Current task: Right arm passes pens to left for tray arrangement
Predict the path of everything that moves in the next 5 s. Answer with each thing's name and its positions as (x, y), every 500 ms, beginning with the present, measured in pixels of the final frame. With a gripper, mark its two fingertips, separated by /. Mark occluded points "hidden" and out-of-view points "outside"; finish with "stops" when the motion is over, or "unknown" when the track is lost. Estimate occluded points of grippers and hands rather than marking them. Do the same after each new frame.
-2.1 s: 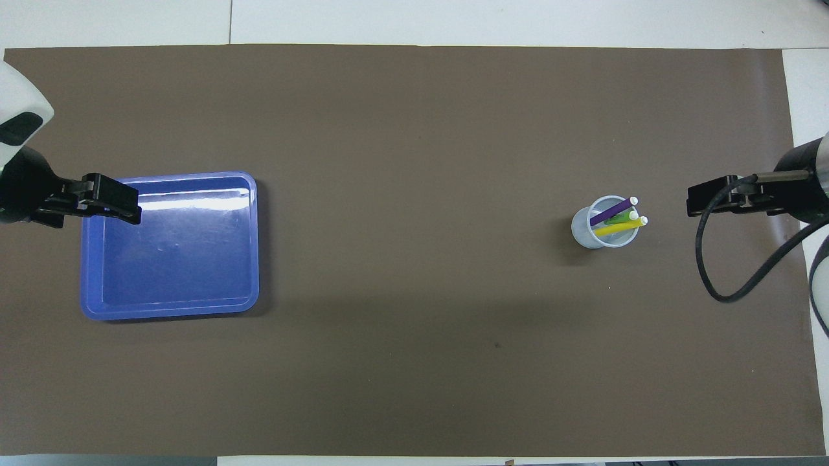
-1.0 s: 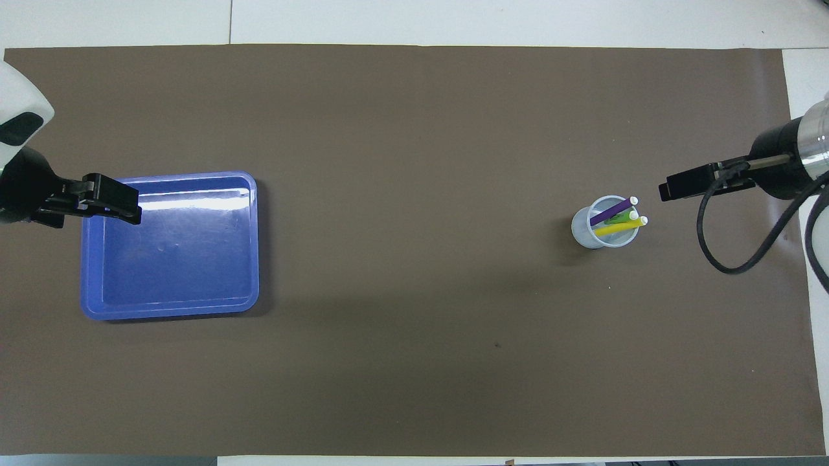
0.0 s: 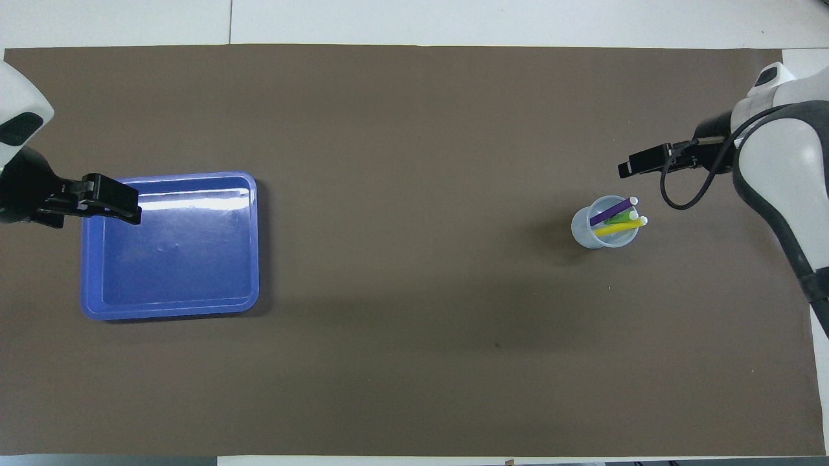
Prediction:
purple pen: (610, 214) (610, 214) (609, 213) (606, 210) (605, 209) (610, 197) (553, 193) (473, 187) (390, 184) (316, 204) (310, 212)
green pen: (613, 223) (613, 223) (612, 222) (611, 219) (611, 219) (605, 211) (598, 214) (596, 216) (596, 216) hidden hidden
robot's left gripper: (132, 214)/(59, 219) (132, 214)/(58, 219) (132, 214)/(58, 219) (132, 214)/(58, 219) (132, 215)/(58, 219) (133, 216)/(60, 220) (141, 219)/(69, 229) (182, 194)/(127, 240) (224, 142)/(212, 216) (255, 150)/(266, 222) (287, 183)/(297, 252)
robot's right gripper: (656, 176)/(616, 179) (642, 196)/(605, 198) (631, 199)/(609, 200) (627, 202)/(610, 203) (623, 201)/(616, 202) (637, 186)/(630, 185) (606, 182)/(597, 178) (492, 177)/(486, 168) (396, 192)/(391, 180) (352, 203)/(347, 190) (341, 212)/(336, 199)

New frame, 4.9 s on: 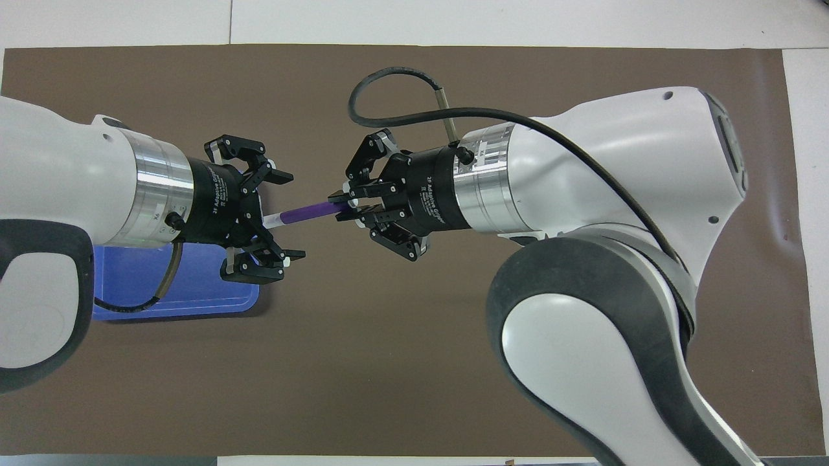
purple pen: (310, 212) (310, 212) (310, 212) (309, 213) (308, 214) (297, 212) (261, 207) (244, 230) (186, 249) (191, 232) (195, 230)
robot's left gripper: (284, 180)/(295, 250) (291, 190)/(299, 246) (293, 196)/(299, 239) (296, 208)/(298, 225) (296, 209)/(297, 222) (292, 203)/(294, 216) (260, 194)/(259, 207) (212, 224)/(205, 233) (177, 233)/(168, 236) (194, 213)/(185, 215) (203, 212)/(195, 213)
robot's right gripper: (341, 212)/(336, 199) (341, 213)/(335, 199) (340, 213)/(335, 200) (340, 214)/(335, 201) (340, 214)/(334, 201) (371, 228)/(348, 182) (493, 228)/(445, 183) (587, 225)/(533, 200) (628, 222)/(573, 210) (620, 222)/(584, 219) (601, 224)/(572, 223)

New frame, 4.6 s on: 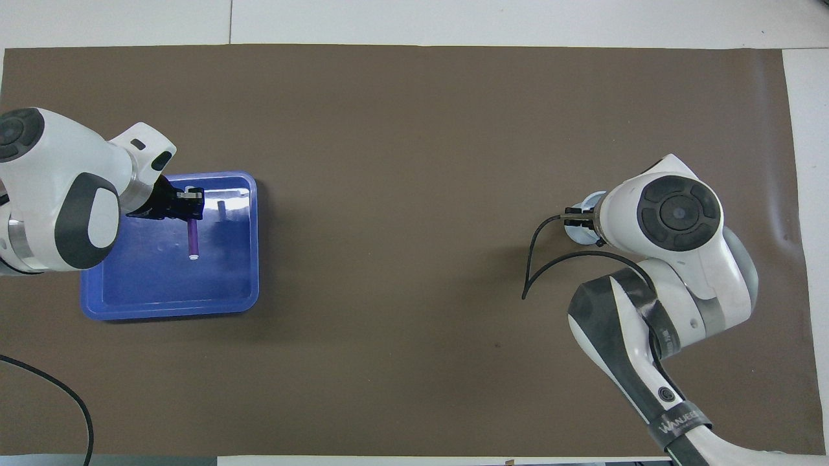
green pen: hidden hidden hidden hidden hidden hidden (472, 210) (389, 219) (322, 216) (289, 218) (276, 223)
robot's left gripper: (196, 212)/(188, 214) (203, 212)/(195, 213) (204, 216)/(196, 217) (215, 213)/(174, 220) (216, 212)/(172, 220) (207, 211)/(160, 219) (191, 200)/(143, 230) (198, 175)/(173, 240) (209, 160)/(202, 238) (268, 162)/(272, 239) (273, 177)/(278, 250)
robot's right gripper: (616, 222)/(585, 219) (600, 225)/(572, 224) (597, 229)/(573, 229) (593, 225)/(583, 225) (608, 214)/(597, 214) (593, 206)/(582, 205) (497, 208)/(490, 200) (419, 222)/(415, 209) (352, 209)/(349, 194) (315, 211)/(311, 197) (304, 216)/(301, 201)

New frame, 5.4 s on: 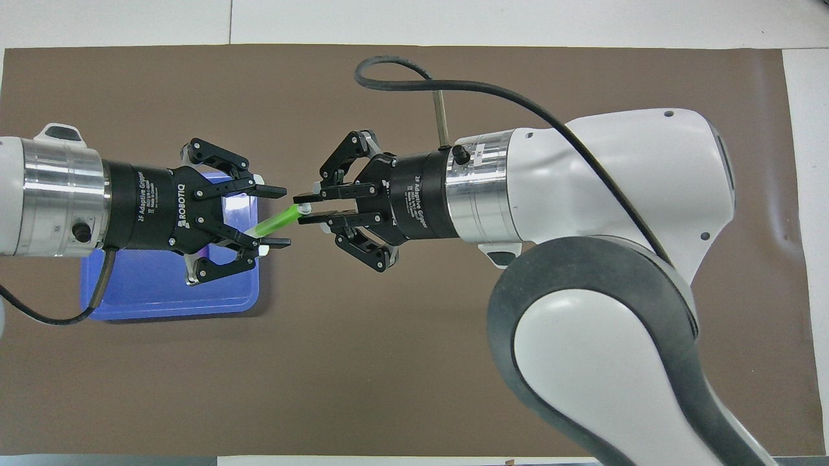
green pen: (276, 223) (276, 223) (277, 220) (276, 215) (232, 211) (165, 233) (130, 238) (151, 242) (158, 249) stops
robot's left gripper: (278, 191)/(282, 239) (281, 202)/(283, 229) (281, 210)/(283, 223) (278, 207)/(279, 221) (231, 198)/(231, 211) (158, 221)/(153, 231) (132, 239)/(124, 243) (154, 242)/(146, 243) (162, 252)/(154, 253) (171, 253)/(146, 258) (175, 249)/(132, 257)
robot's right gripper: (304, 216)/(301, 201) (305, 216)/(302, 201) (305, 216)/(302, 201) (323, 234)/(309, 180) (399, 242)/(362, 181) (526, 223)/(479, 186) (647, 203)/(597, 182) (657, 197)/(615, 178) (645, 197)/(610, 181) (631, 196)/(616, 189) (625, 190)/(617, 186)

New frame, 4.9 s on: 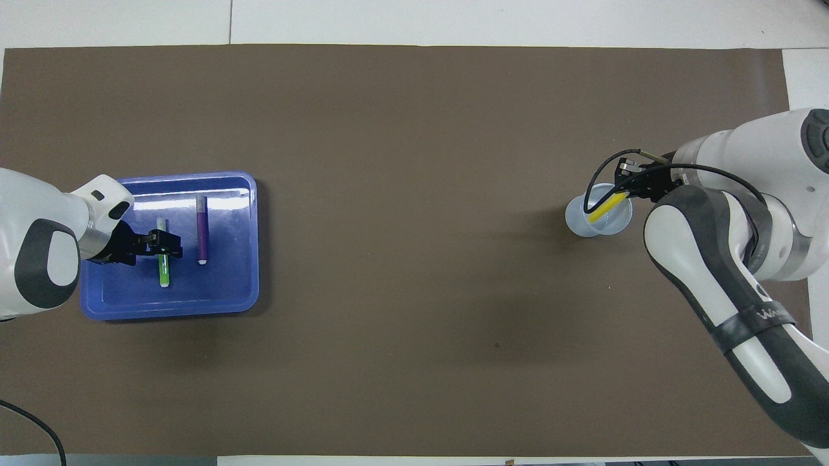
yellow pen: (606, 207) (589, 205) (538, 207) (437, 202) (347, 200) (300, 214) (294, 219) stops
robot's left gripper: (176, 250)/(133, 258) (157, 233)/(110, 242) (170, 198)/(121, 226) (199, 184)/(166, 245) (216, 181)/(217, 258) (264, 175)/(289, 253) (278, 186)/(299, 257) (277, 186)/(297, 252) (278, 190)/(294, 243) (282, 200)/(292, 232) (286, 210)/(290, 223)
robot's right gripper: (625, 193)/(617, 189) (635, 184)/(626, 180) (591, 187)/(582, 182) (480, 189)/(474, 179) (387, 196)/(383, 183) (341, 214)/(336, 201) (336, 215)/(332, 201) stops

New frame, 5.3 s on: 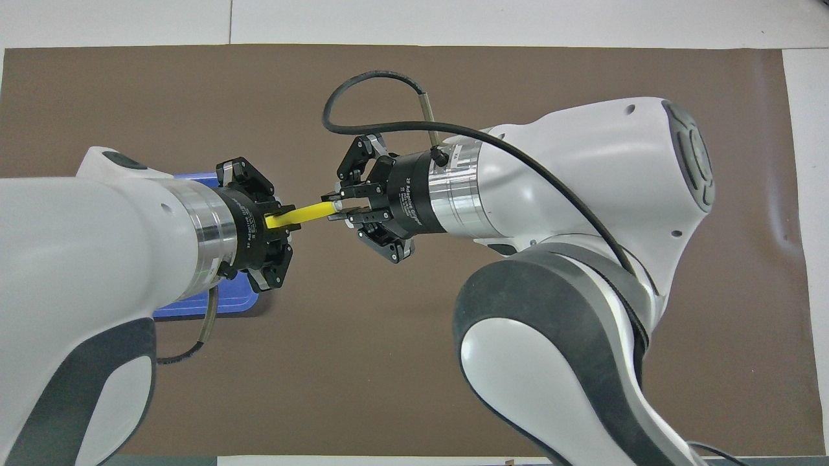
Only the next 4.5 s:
yellow pen: (290, 217) (237, 225) (184, 232) (133, 240) (122, 243) (123, 248) (127, 253) stops
robot's left gripper: (284, 208)/(288, 221) (248, 192)/(251, 205) (171, 199)/(167, 210) (137, 227)/(130, 233) (124, 239)/(115, 241) (128, 247)/(120, 248) (135, 252)/(121, 254) (145, 247)/(101, 254) (126, 222)/(75, 225) (136, 208)/(75, 213)
robot's right gripper: (336, 217)/(328, 193) (422, 223)/(390, 163) (563, 204)/(516, 172) (709, 178)/(651, 167) (780, 170)/(711, 164) (811, 188)/(733, 185) (801, 191)/(724, 189) (794, 191)/(718, 190) (785, 190)/(710, 190) (780, 191)/(707, 189)

